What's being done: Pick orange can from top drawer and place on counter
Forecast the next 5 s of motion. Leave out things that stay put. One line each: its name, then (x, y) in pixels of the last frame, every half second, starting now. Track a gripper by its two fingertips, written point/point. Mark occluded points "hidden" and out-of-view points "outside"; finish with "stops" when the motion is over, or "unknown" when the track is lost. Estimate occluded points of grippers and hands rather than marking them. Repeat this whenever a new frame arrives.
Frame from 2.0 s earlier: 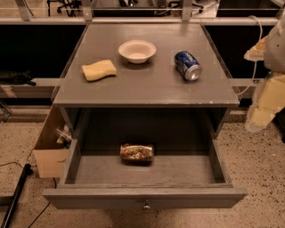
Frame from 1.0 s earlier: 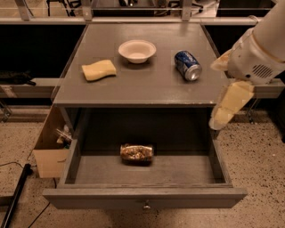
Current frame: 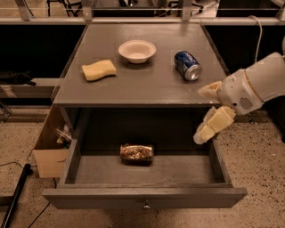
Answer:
orange can: (137, 153) (137, 153) (137, 153) (137, 153) (130, 151) (124, 149) stops
robot gripper: (196, 141)/(199, 92) (187, 152)/(189, 107) (179, 162)/(181, 118) (162, 185)/(163, 142) (145, 194)/(148, 151) (137, 191)/(140, 149) (136, 178)/(141, 138) (136, 183)/(143, 143) (135, 184)/(143, 145) (134, 182)/(144, 143) (133, 179)/(145, 141)

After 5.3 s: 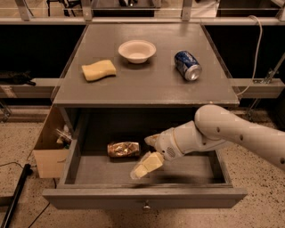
robot gripper: (133, 177)/(145, 140) (130, 176)/(146, 139) (130, 175)/(146, 138) (132, 174)/(149, 138) (133, 174)/(152, 139) (131, 174)/(152, 141) (128, 176)/(150, 142) (117, 172)/(139, 137) (111, 170)/(133, 134) (111, 171)/(133, 133) (107, 168)/(128, 130)

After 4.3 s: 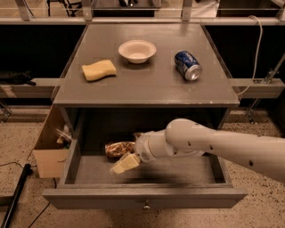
orange can: (121, 149) (120, 150) (120, 150) (119, 151) (116, 151) (116, 151) (116, 152) (118, 152) (127, 149) (139, 142) (154, 138)
robot gripper: (112, 172)/(134, 134) (108, 169)/(130, 131) (104, 166)/(126, 128) (105, 163)/(123, 131) (106, 153)/(116, 139) (107, 152)/(116, 140) (108, 151)/(115, 141) (110, 151)/(116, 141) (119, 146)/(124, 137) (129, 137)/(132, 131) (133, 132)/(134, 130)

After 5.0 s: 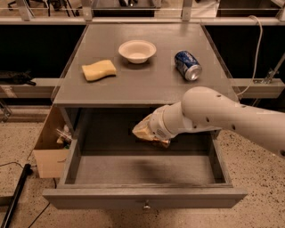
orange can: (154, 138) (158, 135) stops
robot gripper: (133, 132)/(134, 130) (132, 134)/(134, 132) (132, 135)/(134, 133) (134, 135)/(137, 131) (133, 145)/(149, 120) (131, 153)/(159, 113) (134, 151)/(164, 117) (137, 146)/(170, 116) (140, 139)/(173, 111) (141, 136)/(174, 111) (141, 141)/(174, 114)

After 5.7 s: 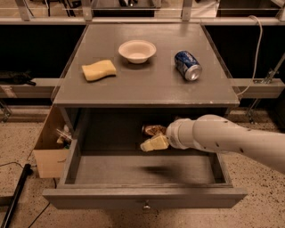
orange can: (158, 133) (158, 133) (158, 133) (158, 133) (158, 133) (158, 133) (158, 133) (159, 129) (158, 127) (157, 127) (156, 128)
robot gripper: (142, 148)/(175, 118) (145, 149)/(179, 120) (144, 148)/(179, 120) (143, 147)/(177, 118) (145, 144)/(174, 118) (146, 142)/(172, 118) (148, 142)/(172, 118) (153, 136)/(168, 122) (154, 134)/(165, 123) stops

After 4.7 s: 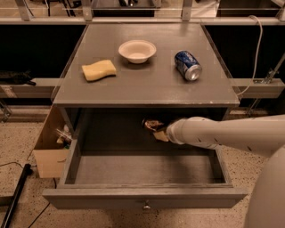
orange can: (156, 127) (155, 128) (157, 132) (161, 135) (166, 134) (171, 129) (176, 115) (178, 102) (164, 93) (144, 85) (131, 81)
robot gripper: (154, 134)/(164, 123) (153, 136)/(164, 125) (156, 140)/(167, 127) (161, 144)/(172, 128) (166, 144)/(179, 127) (171, 140)/(185, 121) (176, 126)/(191, 104) (178, 114)/(192, 90) (166, 104)/(179, 80) (146, 95)/(158, 73) (133, 91)/(145, 70)

